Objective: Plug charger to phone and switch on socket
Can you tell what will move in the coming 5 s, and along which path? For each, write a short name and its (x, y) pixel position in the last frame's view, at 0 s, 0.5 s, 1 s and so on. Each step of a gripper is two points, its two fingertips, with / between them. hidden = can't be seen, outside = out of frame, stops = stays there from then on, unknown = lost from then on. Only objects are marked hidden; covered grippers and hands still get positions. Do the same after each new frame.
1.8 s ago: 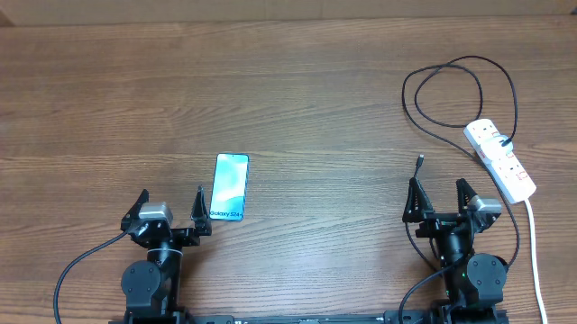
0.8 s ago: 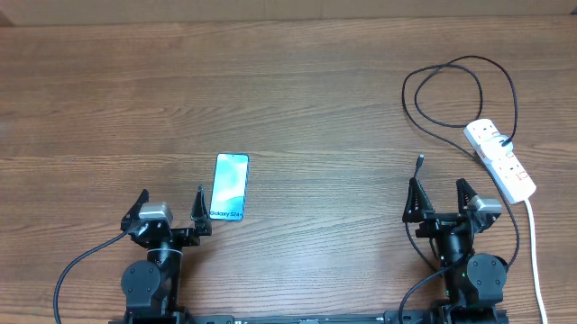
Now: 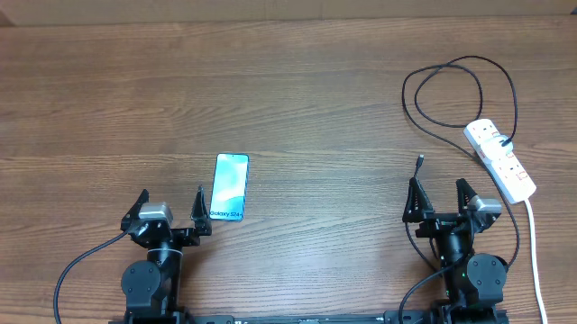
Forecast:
robot's left gripper: (148, 192)/(196, 189) (148, 192)/(196, 189) (148, 192)/(196, 189) (150, 189)/(198, 187) (147, 185)/(197, 186) (127, 173)/(185, 174) (148, 126)/(201, 130) (182, 139)/(229, 137) (194, 162)/(238, 158) (199, 176)/(242, 175) (218, 165)/(265, 171)

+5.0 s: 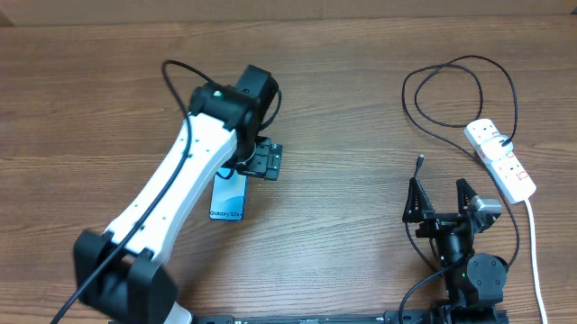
Galaxy smartphone with blue screen: (229, 187) (229, 187) (229, 187) (229, 187) (229, 187) (230, 187) (231, 187) (234, 187) (235, 187) (240, 187) (253, 185)
robot's left gripper: (218, 165)/(265, 171) (191, 190)/(241, 190) (188, 196)/(234, 191) (201, 182)/(244, 184) (207, 182)/(248, 186) (210, 189)/(250, 193) (211, 189)/(250, 193) (220, 190)/(247, 192) (221, 190)/(246, 192) (222, 190)/(247, 192) (234, 187)/(259, 187)

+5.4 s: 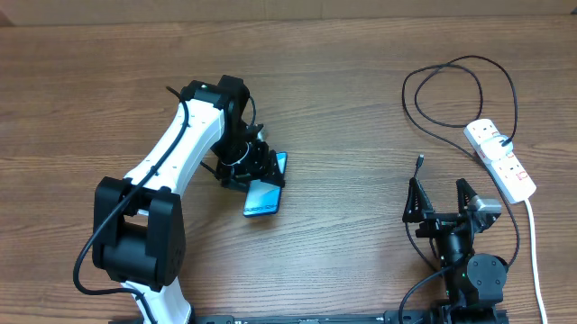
Galaxy smartphone with blue screen: (266, 184) (294, 179) (304, 173) (309, 147) (309, 146) (297, 165) (279, 170) (281, 166) (282, 162) (284, 161) (287, 161)
robot's left gripper: (253, 190)/(278, 186) (285, 189)/(304, 177) (296, 183)/(313, 167) (303, 146)/(318, 126) (304, 155)/(318, 132) (291, 184)/(309, 167) (267, 178)/(290, 168) (268, 165)/(290, 154) (271, 167)/(293, 154) (271, 169)/(293, 156) (275, 170)/(296, 156)
robot's right gripper: (415, 179)/(458, 180) (415, 179)/(458, 180) (415, 179)/(458, 180) (415, 179)/(458, 180) (415, 179)/(458, 180) (415, 179)/(458, 180) (407, 182)/(444, 180) (370, 216)/(373, 213) (361, 222)/(375, 214) (407, 170)/(446, 182) (396, 142)/(430, 152)

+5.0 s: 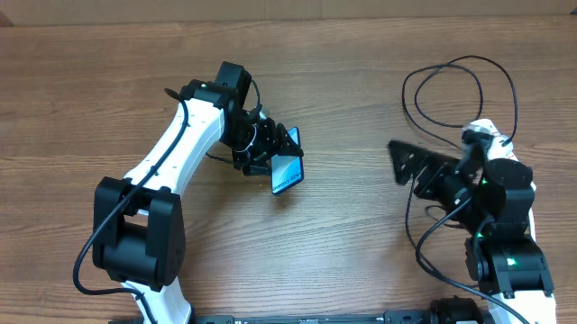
Galaxy smartphone with blue screen: (287, 161) (296, 150) (306, 142) (315, 140) (323, 140) (324, 140) (323, 138) (325, 139) (327, 139) (325, 143) (323, 145)
robot's left gripper: (275, 170)/(297, 156) (284, 158)/(303, 141) (292, 152)/(310, 133) (306, 153)/(323, 133) (317, 151)/(333, 130) (318, 152)/(334, 130) (313, 148)/(329, 127) (315, 150)/(331, 128) (319, 148)/(335, 127) (315, 153)/(331, 131) (312, 155)/(329, 134)
robot's right gripper: (391, 145)/(423, 153) (336, 163)/(362, 165) (310, 150)/(339, 158) (312, 143)/(338, 154) (317, 141)/(335, 150) (322, 139)/(335, 146) (320, 144)/(333, 150) (319, 143)/(330, 149) (318, 147)/(326, 151) (314, 152)/(321, 155) (317, 148)/(322, 150)

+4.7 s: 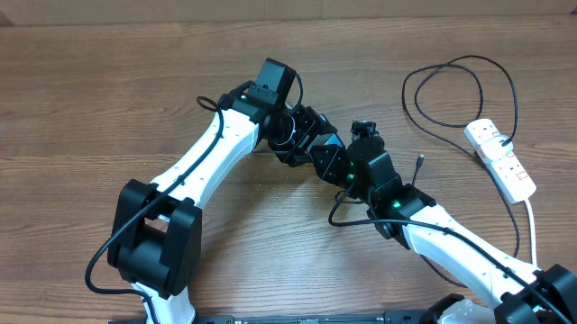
Galaxy smartphone with blue screen: (324, 145) (323, 145) (319, 145) (308, 152) (296, 158) (281, 175) (264, 187) (259, 183) (262, 183) (265, 172) (265, 166)
robot's left gripper: (314, 155)/(330, 134) (312, 155)/(329, 134) (311, 155)/(329, 134) (306, 157)/(331, 131) (267, 139)/(291, 106) (201, 145)/(215, 110) (171, 146)/(200, 129) (128, 225)/(184, 216) (140, 256)/(171, 219) (205, 217)/(203, 178) (222, 196)/(214, 154)
robot's right gripper: (315, 150)/(323, 153) (319, 149)/(322, 151) (320, 150)/(321, 151) (316, 151)/(316, 151) (305, 161)/(305, 161) (288, 180)/(288, 180) (276, 196)/(276, 196) (272, 185)/(272, 185) (274, 187)/(274, 187) (274, 176)/(274, 176) (280, 168)/(280, 168)

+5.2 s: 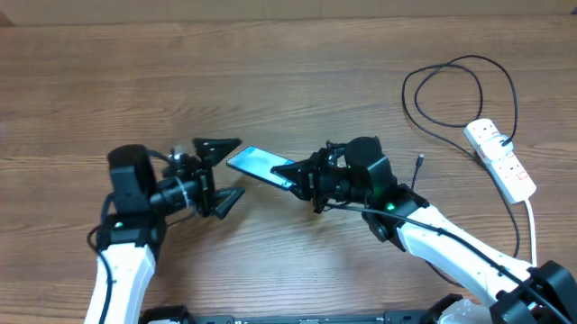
Galaxy smartphone with blue screen: (265, 168) (261, 176) (267, 171) (263, 167) (262, 167) (261, 168) (260, 170) (266, 175) (276, 183) stops
robot's left gripper: (244, 186)/(240, 145) (257, 173)/(255, 152) (261, 173)/(260, 155) (262, 170)/(262, 158) (261, 167)/(261, 161) (262, 166)/(262, 165) (260, 168)/(260, 168) (269, 172)/(269, 172) (279, 178)/(279, 178) stops
robot's right gripper: (274, 174)/(274, 174) (268, 181)/(268, 181) (270, 176)/(270, 176) (269, 172)/(269, 172) (268, 176)/(268, 176) (268, 168)/(270, 181) (278, 176)/(293, 212) (312, 172)/(347, 187) (396, 153)/(433, 174) (414, 162)/(438, 175) (414, 165)/(429, 172)

